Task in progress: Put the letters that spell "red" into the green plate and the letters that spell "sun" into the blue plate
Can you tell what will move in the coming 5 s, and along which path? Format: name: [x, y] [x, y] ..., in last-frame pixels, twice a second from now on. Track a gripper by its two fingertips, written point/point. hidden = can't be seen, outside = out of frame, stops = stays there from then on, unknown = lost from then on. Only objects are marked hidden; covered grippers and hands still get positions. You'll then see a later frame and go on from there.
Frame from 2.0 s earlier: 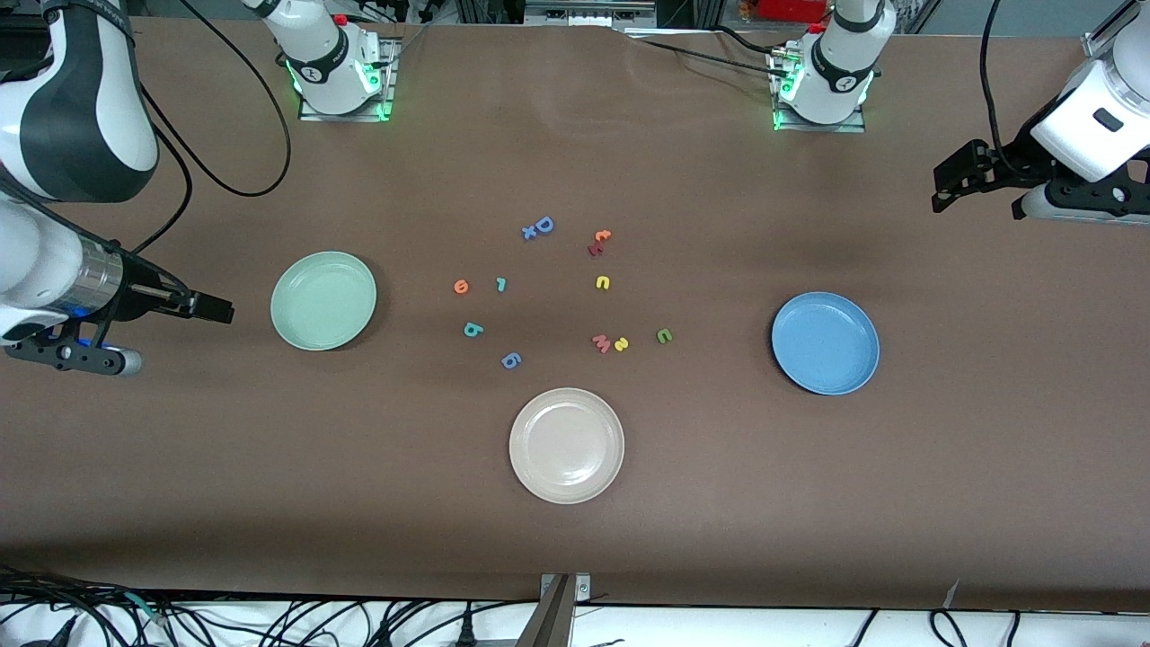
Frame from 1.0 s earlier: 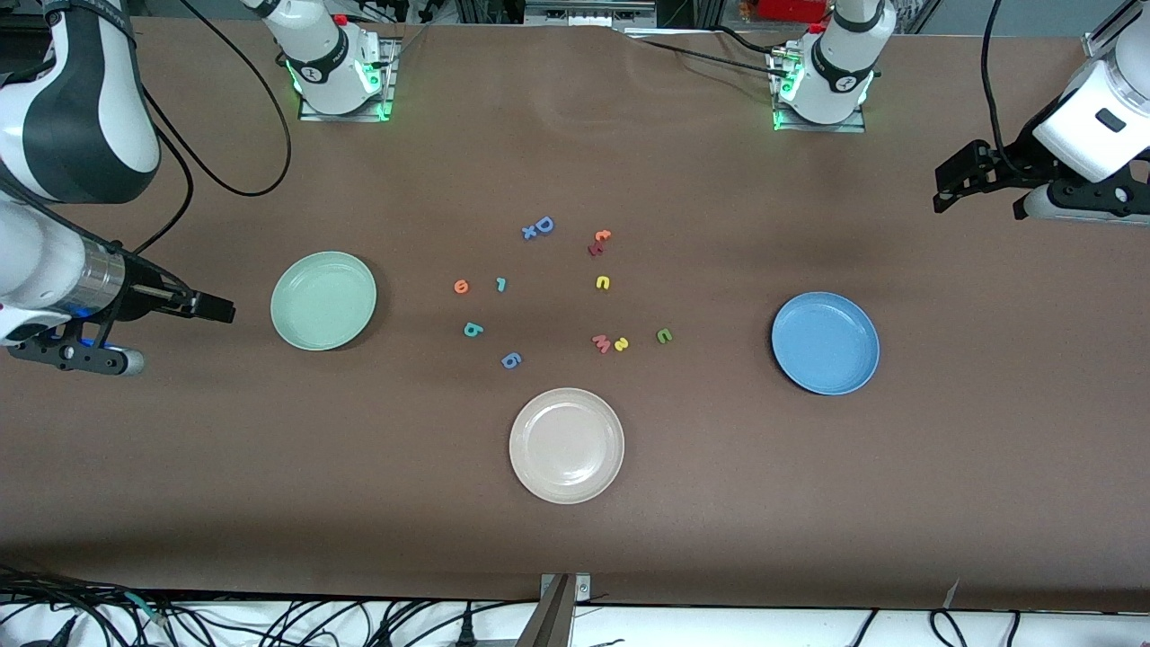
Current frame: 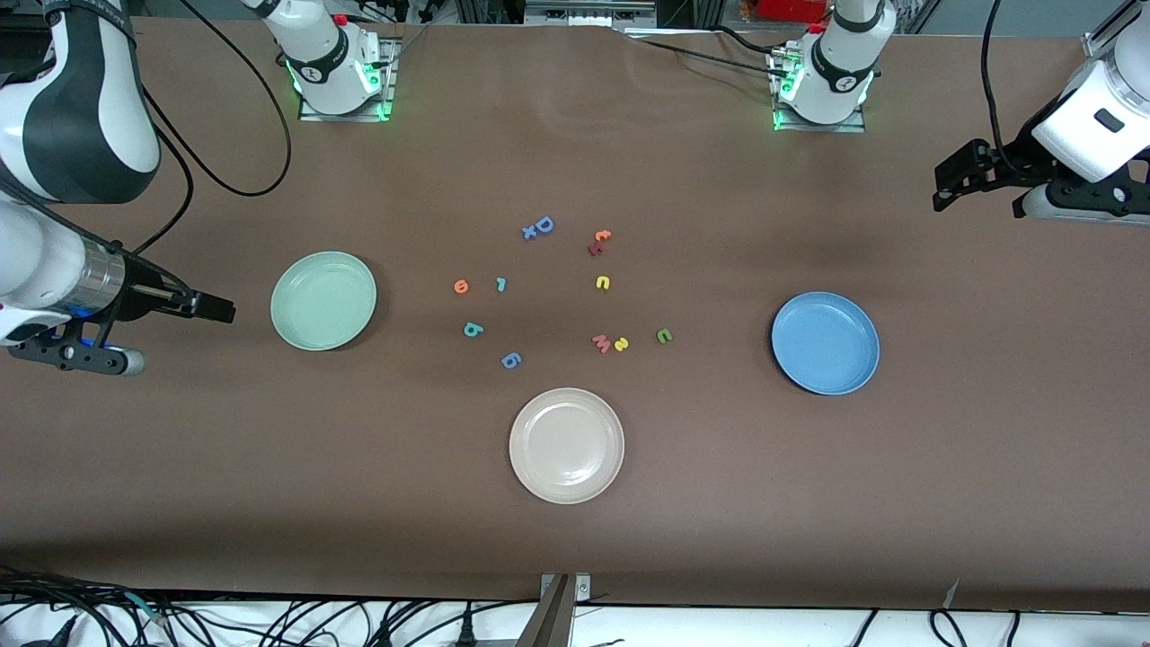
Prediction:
robot's left gripper: [936, 204]/[1009, 210] [936, 203]/[1009, 209] [906, 191]/[976, 200] [822, 206]/[883, 222] [740, 256]/[793, 276] [662, 293]/[708, 316] [623, 315]/[663, 342] [614, 325]/[648, 353] [614, 330]/[641, 354] [614, 332]/[638, 353] [618, 339]/[627, 348]
robot's right gripper: [170, 303]/[230, 315] [170, 303]/[230, 315] [170, 303]/[230, 315] [171, 303]/[231, 315] [176, 301]/[236, 315] [266, 297]/[321, 316] [359, 289]/[405, 312] [425, 259]/[465, 282] [440, 258]/[477, 278] [434, 272]/[472, 285] [437, 282]/[473, 289]

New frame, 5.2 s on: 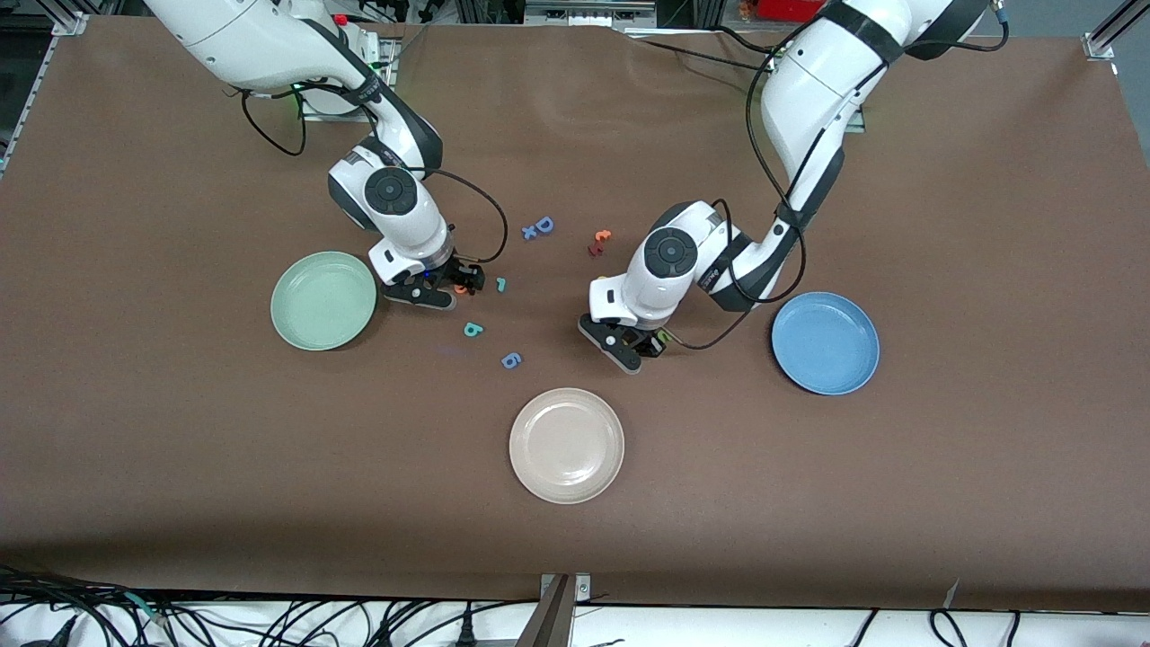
robot's left gripper: [619, 340]/[627, 348] [635, 346]/[644, 354] [715, 348]/[724, 356] [781, 338]/[790, 346] [798, 332]/[810, 343] [778, 321]/[809, 351] [711, 306]/[754, 328] [652, 312]/[699, 313] [638, 327]/[681, 319] [649, 331]/[667, 327] [652, 335]/[664, 332]
robot's right gripper: [437, 283]/[473, 290] [445, 287]/[476, 292] [454, 291]/[467, 293] [446, 296]/[459, 298] [390, 295]/[405, 297] [302, 300]/[318, 301] [272, 295]/[288, 295] [294, 284]/[308, 283] [294, 283]/[310, 282] [278, 294]/[317, 292] [318, 303]/[359, 307]

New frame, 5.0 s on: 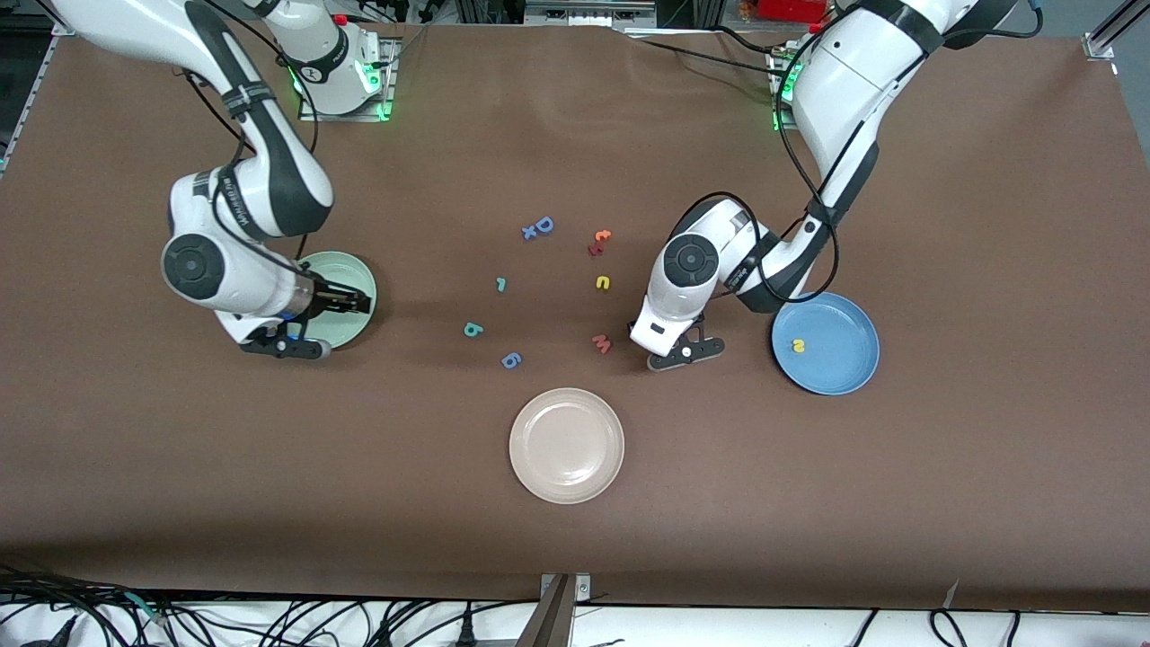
robot's left gripper: [652, 336]/[664, 333] [669, 340]/[681, 337] [724, 331]/[737, 329] [794, 329]/[807, 329] [823, 308]/[835, 310] [811, 306]/[832, 310] [768, 292]/[816, 306] [692, 282]/[736, 303] [630, 278]/[674, 295] [598, 272]/[641, 287] [584, 270]/[625, 283]
robot's right gripper: [321, 303]/[361, 307] [401, 319]/[440, 327] [453, 330]/[490, 337] [452, 332]/[490, 337] [454, 331]/[491, 334] [461, 333]/[482, 335] [463, 334]/[479, 335] [467, 329]/[485, 331] [463, 310]/[483, 313] [466, 308]/[488, 312] [473, 305]/[496, 309]

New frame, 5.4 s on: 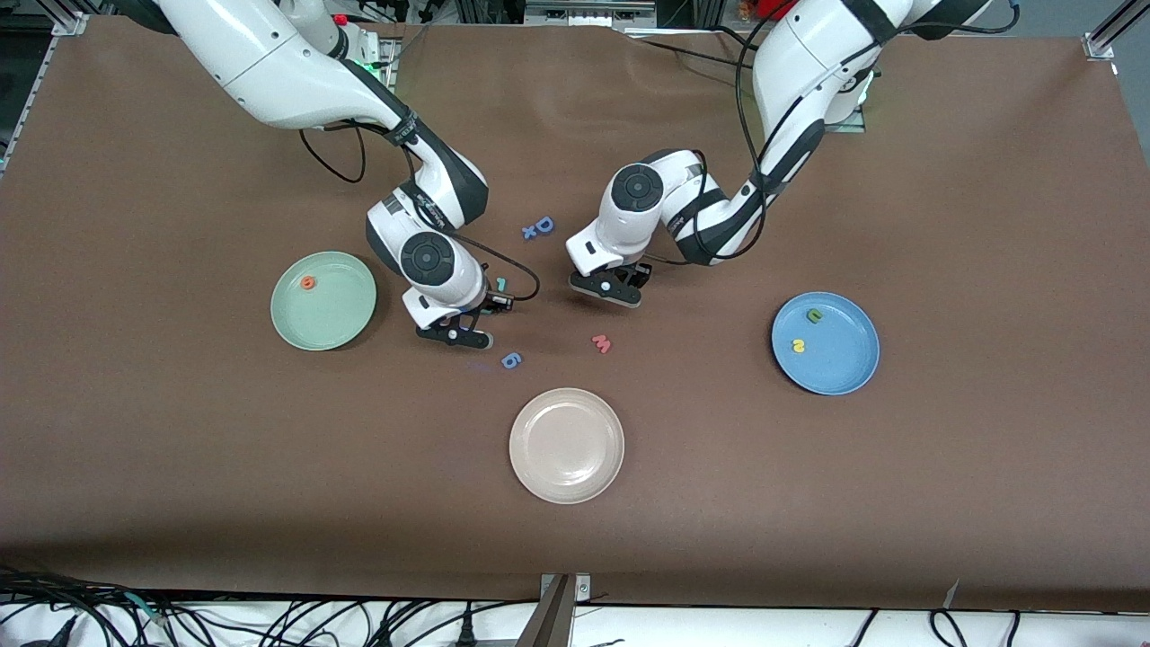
robot's left gripper: [590, 276]/[620, 285] [601, 283]/[613, 286] [637, 293]/[650, 296] [743, 326]/[756, 332] [821, 342]/[832, 351] [826, 347]/[842, 362] [839, 332]/[877, 366] [886, 260]/[936, 298] [937, 225]/[999, 265] [947, 239]/[1019, 263] [943, 244]/[1019, 257]
robot's right gripper: [474, 302]/[498, 306] [475, 301]/[497, 305] [480, 302]/[492, 304] [476, 304]/[488, 307] [413, 307]/[427, 310] [332, 302]/[347, 304] [325, 289]/[338, 291] [310, 291]/[326, 293] [307, 292]/[329, 295] [267, 308]/[315, 315] [274, 311]/[326, 317]

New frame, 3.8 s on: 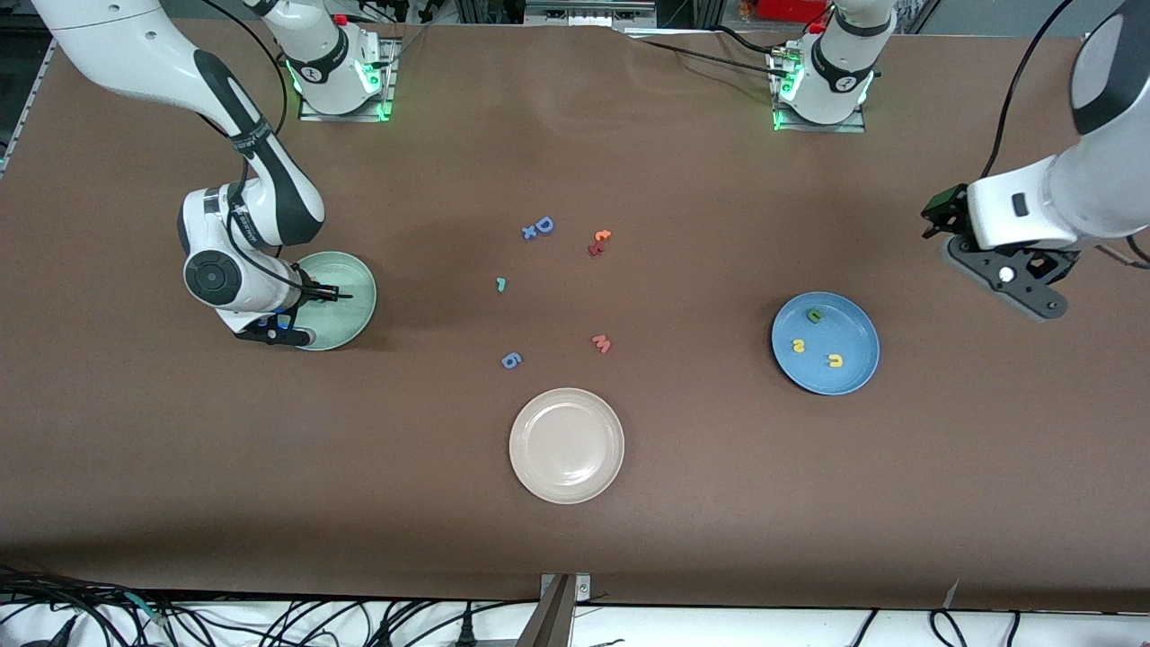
robot's left gripper: [929, 233]/[988, 273] [939, 227]/[1008, 259] [939, 247]/[1013, 265] [952, 227]/[1027, 228] [964, 219]/[1040, 220] [971, 217]/[1047, 218] [968, 215]/[1044, 217] [948, 212]/[1024, 217] [946, 213]/[1021, 218] [941, 231]/[1016, 236] [940, 232]/[1014, 237]
robot's right gripper: [310, 291]/[327, 293] [283, 305]/[326, 311] [258, 312]/[311, 319] [314, 304]/[366, 308] [386, 291]/[436, 297] [442, 278]/[488, 282] [470, 270]/[512, 273] [480, 273]/[518, 273] [484, 276]/[516, 277] [491, 277]/[508, 277] [496, 277]/[505, 277]

